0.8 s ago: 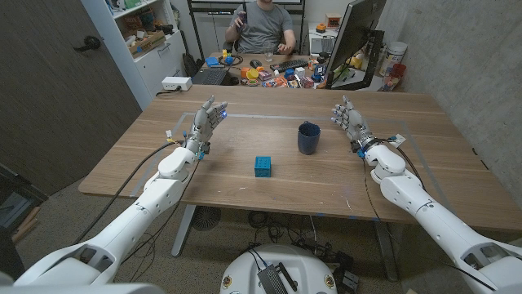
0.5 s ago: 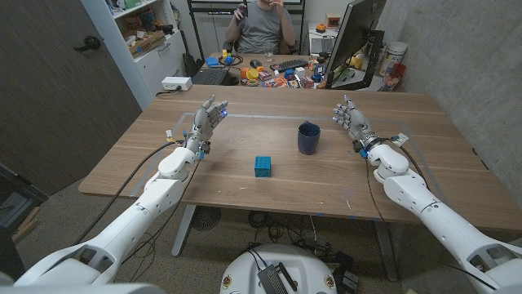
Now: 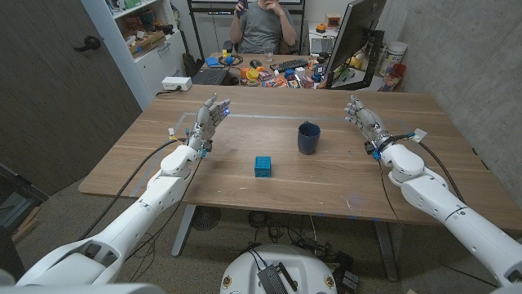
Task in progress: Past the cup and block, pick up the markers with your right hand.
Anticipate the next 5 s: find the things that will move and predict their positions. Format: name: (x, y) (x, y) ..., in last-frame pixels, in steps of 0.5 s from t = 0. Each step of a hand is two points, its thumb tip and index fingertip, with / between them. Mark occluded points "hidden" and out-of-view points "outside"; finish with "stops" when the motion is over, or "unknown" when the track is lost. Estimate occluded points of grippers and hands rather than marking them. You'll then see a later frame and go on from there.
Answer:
right robot hand: (352, 96)/(347, 104) (362, 104)/(367, 110) (375, 121)/(384, 122) (388, 139)/(402, 133) (398, 156)/(414, 147) (402, 172)/(418, 163) (406, 184)/(419, 175) (401, 188)/(416, 179) (401, 188)/(413, 179) (402, 189)/(410, 180) (406, 189)/(409, 179)

